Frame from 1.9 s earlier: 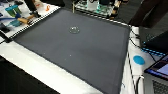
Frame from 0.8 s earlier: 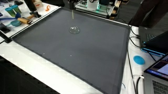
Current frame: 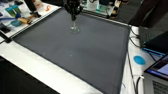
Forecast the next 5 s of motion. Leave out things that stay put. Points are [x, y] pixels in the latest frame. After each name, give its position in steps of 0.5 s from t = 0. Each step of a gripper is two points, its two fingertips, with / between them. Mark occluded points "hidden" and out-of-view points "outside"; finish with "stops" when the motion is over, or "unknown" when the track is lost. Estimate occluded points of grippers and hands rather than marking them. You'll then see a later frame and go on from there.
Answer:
thin wooden stick: [74, 23] [75, 25] [76, 27] [76, 28] [76, 28] [76, 27] [75, 26] [73, 22] [73, 18] [73, 17] [76, 19]
gripper: [73, 19]/[75, 20] [74, 22]/[76, 22] [75, 24]/[77, 24] [75, 25]/[77, 25] [75, 25]/[77, 25] [75, 25]/[76, 25] [74, 22]/[75, 22] [72, 17]/[74, 18] [71, 13]/[73, 14] [73, 12]/[74, 13] [76, 14]/[77, 14]

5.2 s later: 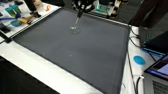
thin wooden stick: [77, 20] [76, 23] [74, 27] [72, 28] [71, 29] [70, 30] [69, 31] [68, 32] [66, 31] [66, 29] [66, 26]
gripper: [78, 15]/[80, 16] [79, 20]/[80, 21] [76, 23]/[77, 24] [74, 25]/[75, 27] [73, 27]/[74, 28] [72, 28]/[74, 29] [72, 28]/[73, 29] [70, 29]/[72, 30] [68, 28]/[69, 29] [67, 25]/[69, 26] [66, 21]/[68, 22]

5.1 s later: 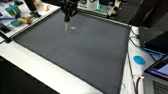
thin wooden stick: [66, 26] [66, 23] [68, 25] [73, 27] [70, 24] [67, 22] [65, 20] [66, 19] [68, 20] [72, 22] [73, 23]
gripper: [66, 21]/[68, 22] [66, 19]/[68, 19] [67, 19]/[68, 20] [74, 24]/[76, 25] [66, 19]/[68, 19] [63, 17]/[64, 16] [63, 16]/[64, 15] [64, 16]/[65, 15] [66, 17]/[67, 16] [70, 18]/[71, 17] [71, 20]/[72, 20]

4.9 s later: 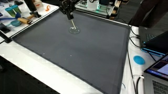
thin wooden stick: [73, 23] [73, 24] [72, 22] [73, 17] [73, 16] [72, 19] [72, 24] [72, 26] [72, 27] [72, 27] [71, 26]
gripper: [71, 20]/[72, 19] [71, 20]/[73, 20] [71, 17]/[72, 17] [71, 12]/[73, 12] [71, 11]/[73, 11] [71, 15]/[72, 15] [71, 20]/[72, 20] [71, 23]/[72, 23] [71, 24]/[72, 24] [71, 24]/[72, 24] [70, 23]/[71, 23]

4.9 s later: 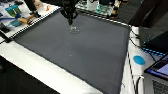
thin wooden stick: [71, 27] [70, 24] [70, 23] [71, 23] [75, 23] [77, 27] [76, 29] [74, 30] [72, 30] [71, 31] [68, 31]
gripper: [70, 24]/[72, 24] [69, 19]/[71, 20] [69, 19]/[70, 19] [70, 18]/[72, 18] [77, 19]/[78, 20] [79, 24]/[80, 24] [78, 26]/[79, 27] [76, 27]/[78, 28] [75, 28]/[76, 29] [74, 29]/[75, 30] [72, 29]/[73, 30]

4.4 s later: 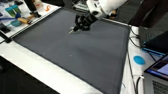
thin wooden stick: [72, 31] [69, 31] [66, 31] [64, 31] [65, 32] [68, 31] [69, 28] [68, 26] [70, 24] [72, 23] [74, 22]
gripper: [74, 29]/[75, 30] [72, 29]/[74, 30] [67, 27]/[68, 28] [64, 27]/[66, 28] [65, 28]/[66, 29] [67, 27]/[68, 27] [67, 24]/[68, 24] [65, 22]/[67, 22] [68, 20]/[69, 20] [71, 20]/[72, 19] [72, 18]/[73, 18]

